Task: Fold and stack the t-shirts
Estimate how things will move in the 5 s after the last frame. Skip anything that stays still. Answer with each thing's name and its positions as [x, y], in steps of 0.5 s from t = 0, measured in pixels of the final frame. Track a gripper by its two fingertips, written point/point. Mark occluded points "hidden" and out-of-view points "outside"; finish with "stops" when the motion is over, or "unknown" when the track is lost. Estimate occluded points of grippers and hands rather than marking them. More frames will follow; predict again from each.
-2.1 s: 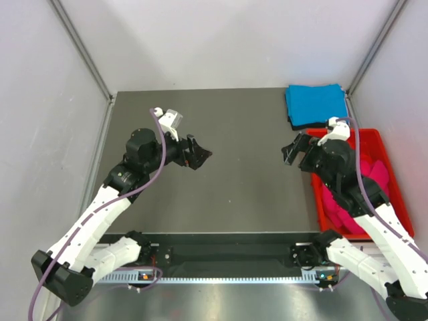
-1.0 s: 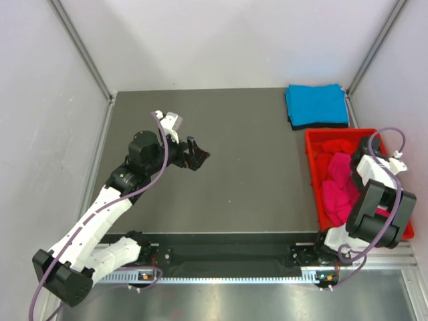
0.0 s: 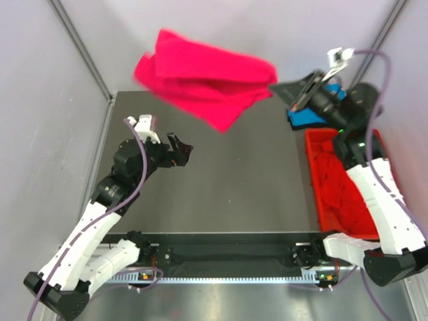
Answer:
pink t-shirt: [206, 78] [204, 132] [207, 178] [207, 179] [207, 179] [207, 179] [207, 178] [210, 178] [221, 183] [225, 184] [226, 184]
robot's left gripper: [170, 145]/[191, 146] [175, 164]/[195, 161] [173, 173]/[191, 166] [169, 186]/[186, 177] [163, 180]/[182, 174] [171, 176]/[188, 170] [166, 175]/[184, 168] [163, 180]/[181, 172] [161, 179]/[179, 172] [169, 179]/[184, 174] [160, 174]/[175, 167]
robot's right gripper: [268, 85]/[268, 85] [256, 171]/[266, 173] [251, 166]/[261, 167] [247, 200]/[256, 201] [225, 213]/[228, 214] [242, 207]/[251, 211] [236, 207]/[245, 212] [251, 194]/[251, 194] [279, 151]/[279, 151] [288, 154]/[288, 154] [290, 158]/[290, 158]

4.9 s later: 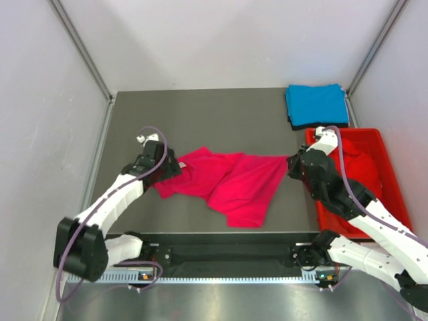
pink t-shirt: [226, 184] [226, 184] [226, 184] [227, 185] [232, 150] [223, 124] [219, 148] [215, 150] [214, 151] [214, 153] [213, 158]
robot's left gripper: [163, 176]/[179, 170] [160, 177]/[170, 172] [150, 179]/[161, 173] [157, 179]/[161, 177] [152, 123]/[152, 123] [132, 94]/[132, 94] [157, 179]/[165, 173] [171, 109]/[180, 105] [189, 113]/[197, 111] [193, 133]/[199, 132] [180, 150]/[180, 150]
robot's right gripper: [291, 157]/[291, 157] [292, 158]/[292, 158] [292, 158]/[292, 158] [293, 160]/[293, 160] [306, 108]/[306, 108] [328, 81]/[328, 81] [294, 170]/[294, 170] [288, 173]/[288, 173] [286, 169]/[286, 169] [288, 174]/[295, 175] [291, 175]/[300, 176]

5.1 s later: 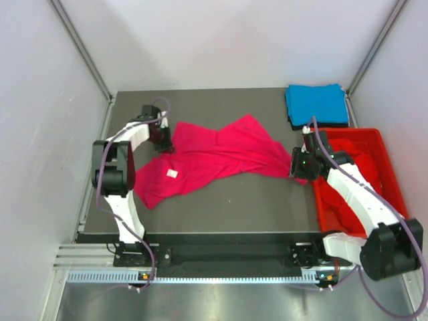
pink t-shirt: [213, 159] [203, 161] [198, 162] [198, 162] [198, 162] [197, 162] [197, 162] [197, 162] [197, 157] [196, 128] [220, 129]
robot's left gripper: [173, 153]/[173, 153] [149, 152]/[159, 148] [154, 134]/[162, 132] [158, 133]/[160, 133] [155, 129]/[155, 129] [153, 127]/[153, 127] [154, 127]/[154, 127] [155, 126]/[155, 126] [155, 121]/[155, 121] [124, 65]/[124, 65] [52, 61]/[52, 61]
robot's right gripper: [291, 175]/[300, 176] [281, 167]/[289, 167] [280, 166]/[288, 165] [283, 166]/[291, 166] [277, 183]/[285, 181] [275, 181]/[281, 178] [275, 177]/[280, 173] [277, 181]/[281, 178] [286, 159]/[286, 159] [320, 81]/[320, 81] [395, 111]/[395, 111]

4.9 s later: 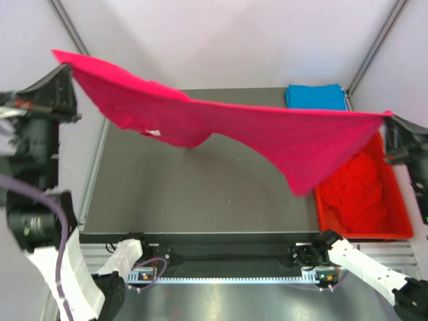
pink t-shirt: [221, 122] [210, 168] [200, 171] [204, 173] [201, 151] [193, 99] [210, 132] [199, 150] [198, 164] [200, 158] [199, 157]
robot's left gripper: [65, 61]/[65, 61] [40, 40]/[40, 40] [135, 88]/[135, 88] [153, 98]/[153, 98] [144, 81]/[144, 81] [82, 40]/[82, 40] [63, 49]/[63, 49] [108, 19]/[108, 19] [164, 94]/[164, 94] [153, 88]/[153, 88] [144, 91]/[144, 91]
robot's right gripper: [387, 111]/[387, 111] [360, 86]/[360, 86] [280, 95]/[280, 95] [264, 100]/[264, 100] [266, 79]/[266, 79] [316, 63]/[316, 63] [344, 93]/[344, 93] [307, 64]/[307, 64] [257, 100]/[257, 100] [259, 88]/[259, 88] [262, 89]/[262, 89]

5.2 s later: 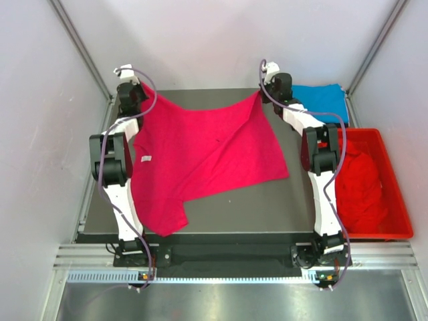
robot's left gripper: [141, 86]/[141, 86] [135, 81]/[135, 81] [131, 79]/[131, 79] [136, 86]/[136, 86] [136, 83]/[136, 83] [141, 82]/[141, 82] [145, 85]/[145, 85] [144, 86]/[144, 86] [146, 88]/[146, 88] stops
robot's right gripper: [260, 93]/[260, 92] [262, 101]/[262, 101] [258, 91]/[265, 88] [271, 134]/[277, 134] [277, 163]/[281, 163] [282, 167]/[289, 167] [261, 101]/[269, 102] [257, 94]/[263, 96] [259, 95]/[263, 97] [261, 98]/[261, 99] [258, 95]/[262, 97]

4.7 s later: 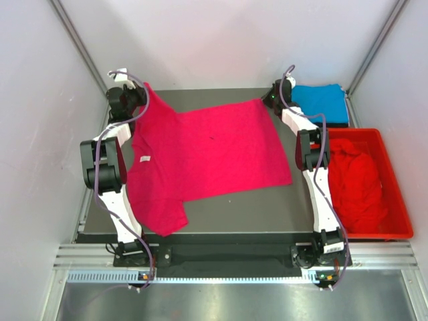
pink t-shirt: [202, 156] [202, 157] [202, 157] [203, 158] [204, 162] stops
robot's left gripper: [146, 89]/[146, 89] [146, 90]/[146, 90] [145, 92]/[145, 92] [143, 96]/[143, 96] [144, 121]/[144, 121] [144, 151]/[144, 151] [139, 155]/[139, 155] [141, 160]/[141, 160] [141, 159]/[141, 159] [140, 160]/[140, 160] [137, 155]/[137, 155]
robot's right gripper: [261, 99]/[261, 99] [258, 97]/[261, 99] [260, 100]/[260, 100] [263, 102]/[263, 102] [268, 105]/[270, 106] [269, 99]/[272, 101] [267, 107]/[272, 110] [260, 102]/[266, 107] [250, 104]/[255, 110] [250, 101]/[253, 105] [257, 104]/[257, 104]

